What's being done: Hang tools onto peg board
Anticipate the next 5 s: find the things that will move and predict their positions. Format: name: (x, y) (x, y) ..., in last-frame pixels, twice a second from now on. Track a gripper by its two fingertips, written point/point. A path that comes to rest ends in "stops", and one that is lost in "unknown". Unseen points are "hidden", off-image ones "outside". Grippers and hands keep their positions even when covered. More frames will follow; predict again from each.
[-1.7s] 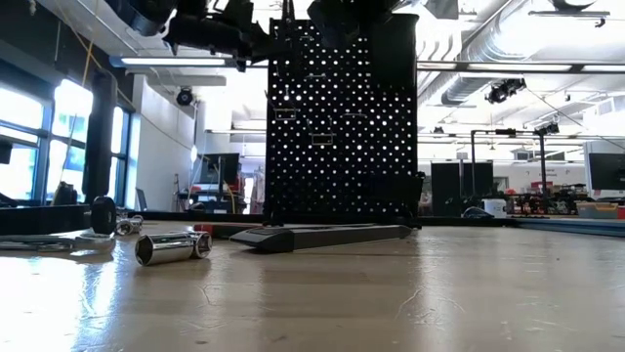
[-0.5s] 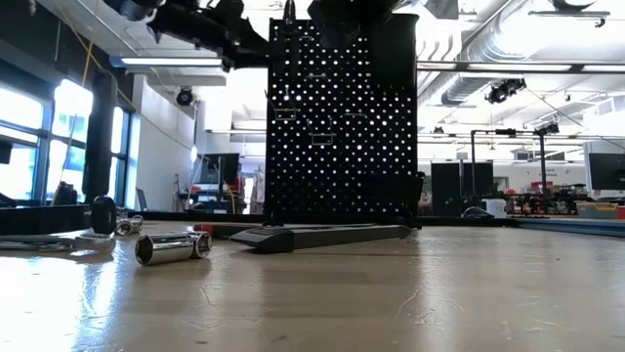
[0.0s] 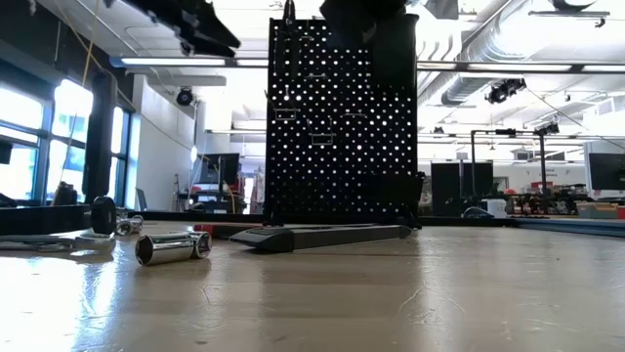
long black level with tapered ends: (320, 238) (320, 238) (320, 238) (320, 238) (358, 240) (404, 243) stops
screwdriver with black and red handle: (266, 232) (266, 232) (266, 232) (266, 232) (266, 232) (266, 232) (280, 201) (294, 171) (303, 114) (295, 64) (280, 20)
robot's left gripper: (234, 56)/(239, 47) (196, 70)/(196, 59) (177, 125)/(169, 110) (178, 127)/(165, 107) (181, 119)/(165, 98) (190, 160)/(174, 145) (222, 173)/(210, 163) (234, 164)/(223, 154) (258, 98)/(251, 85) (267, 40)/(260, 22) outside
robot's right gripper: (331, 54)/(342, 44) (332, 106)/(340, 101) (305, 145)/(309, 146) (274, 227)/(277, 224) (280, 259)/(281, 254) (285, 254)/(285, 254) (291, 222)/(291, 222) (293, 193)/(293, 193) (299, 124)/(299, 124) (286, 71)/(286, 71) (265, 16)/(266, 16)

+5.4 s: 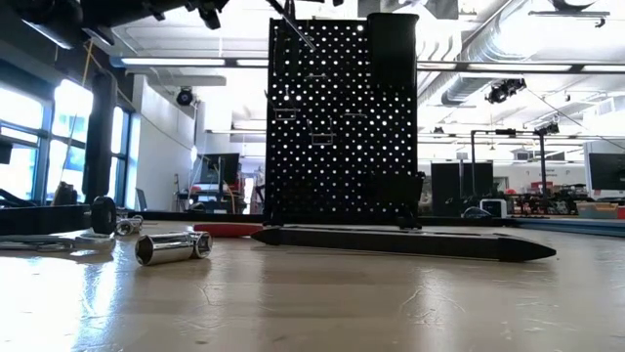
screwdriver with black and red handle: (276, 7) (276, 6) (284, 19) (294, 24) (299, 27) (327, 7) hidden hidden (389, 5) (396, 35) (400, 43)
robot's left gripper: outside outside outside outside outside outside (254, 4)/outside (256, 17)/outside (256, 22)/(248, 2) (254, 31)/(245, 13) (235, 67)/(221, 50)
robot's right gripper: (263, 3)/(263, 3) (262, 4)/(264, 5) (263, 14)/(269, 20) (264, 22)/(266, 23) (267, 28)/(268, 29) (298, 14)/(299, 15) outside outside (369, 4)/(370, 4) (367, 17)/(370, 18) outside

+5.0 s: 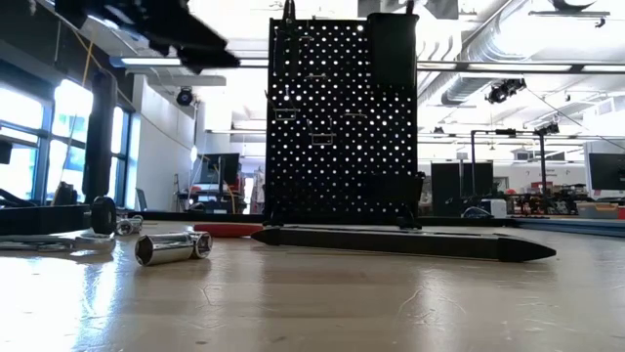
red T-handle hex key: (228, 230) (228, 230) (228, 230) (230, 230) (239, 231) (354, 228) (376, 227) (370, 227) stops
robot's left gripper: (239, 64)/(225, 47) (204, 137)/(183, 125) (209, 189)/(193, 189) (213, 221)/(199, 228) (218, 235)/(213, 238) (221, 217)/(221, 217) (225, 186)/(225, 186) (226, 185)/(225, 185) (239, 175)/(233, 178) (250, 167)/(244, 171) (253, 167)/(247, 172)
robot's right gripper: outside outside outside outside/(408, 1) (415, 6)/(408, 17) (424, 34)/(416, 41) (445, 100)/(445, 100) (412, 177)/(416, 173) (373, 236)/(383, 229) (381, 240)/(394, 235) (377, 233)/(393, 231)

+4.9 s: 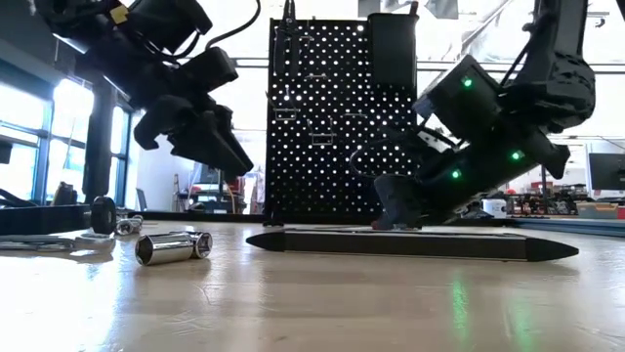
red T-handle hex key: (370, 227) (370, 227) (368, 227) (362, 226) (336, 224) (312, 220) (303, 212) (298, 198) (286, 149) (273, 112) (269, 108)
robot's left gripper: (252, 167)/(245, 172) (258, 164)/(253, 168) (262, 162)/(258, 166) (260, 179)/(255, 184) (265, 178)/(263, 180) (274, 228)/(274, 228) (281, 195)/(280, 189) (276, 165)/(274, 153) (268, 125)/(264, 105) (263, 113)/(259, 88) (263, 104)/(258, 78)
robot's right gripper: (378, 235)/(392, 234) (383, 235)/(405, 233) (376, 235)/(397, 235) (374, 242)/(384, 242) (364, 243)/(373, 244) (324, 228)/(334, 229) (323, 224)/(333, 223) (317, 211)/(325, 208) (309, 156)/(315, 151) (284, 113)/(288, 104) (286, 114)/(290, 106)

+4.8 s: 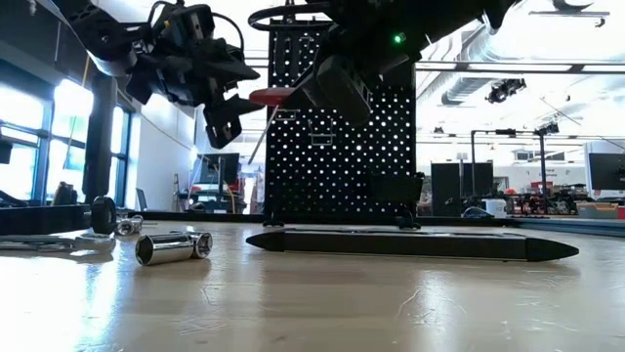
red T-handle hex key: (270, 110) (267, 106) (264, 102) (261, 99) (263, 100) (262, 97) (268, 84) (283, 66) (290, 71) (311, 52) (316, 25)
robot's left gripper: (264, 105)/(259, 79) (262, 104)/(257, 77) (263, 99)/(258, 76) (264, 86)/(260, 72) (265, 91)/(259, 68) (264, 83)/(262, 73) (266, 77)/(264, 70) (274, 53)/(272, 48) (281, 60)/(280, 55) (298, 39)/(297, 35) (311, 3)/(312, 3)
robot's right gripper: (285, 113)/(289, 105) (281, 107)/(285, 99) (278, 104)/(282, 97) (277, 105)/(281, 97) (278, 105)/(282, 97) (277, 103)/(282, 96) (281, 102)/(286, 94) (322, 95)/(330, 80) (349, 55)/(359, 42) (383, 73)/(393, 62) (423, 115)/(431, 107)

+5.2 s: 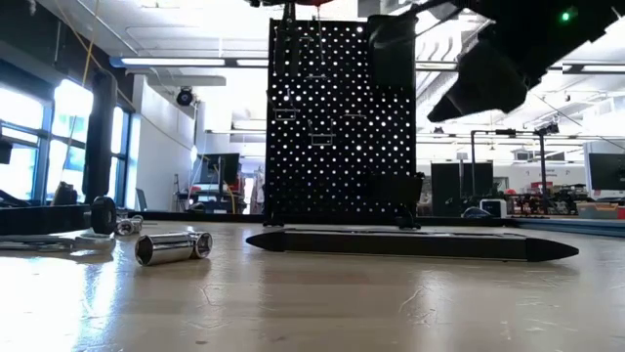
red T-handle hex key: (316, 14) (324, 33) (321, 48) (319, 65) (319, 75) (319, 84) stops
robot's left gripper: outside (320, 14)/(321, 14) (314, 31)/(315, 31) (311, 50)/(312, 50) (311, 56)/(314, 56) (311, 55)/(316, 55) (323, 36)/(328, 35) outside (178, 30)/(163, 14) (5, 71)/outside outside
robot's right gripper: (429, 128)/(437, 119) (417, 131)/(426, 122) (418, 132)/(426, 123) (416, 131)/(425, 123) (416, 132)/(425, 124) (416, 132)/(425, 124) (417, 132)/(425, 124) (417, 132)/(424, 123) (404, 131)/(409, 121) (379, 117)/(376, 114) (371, 97)/(367, 100)

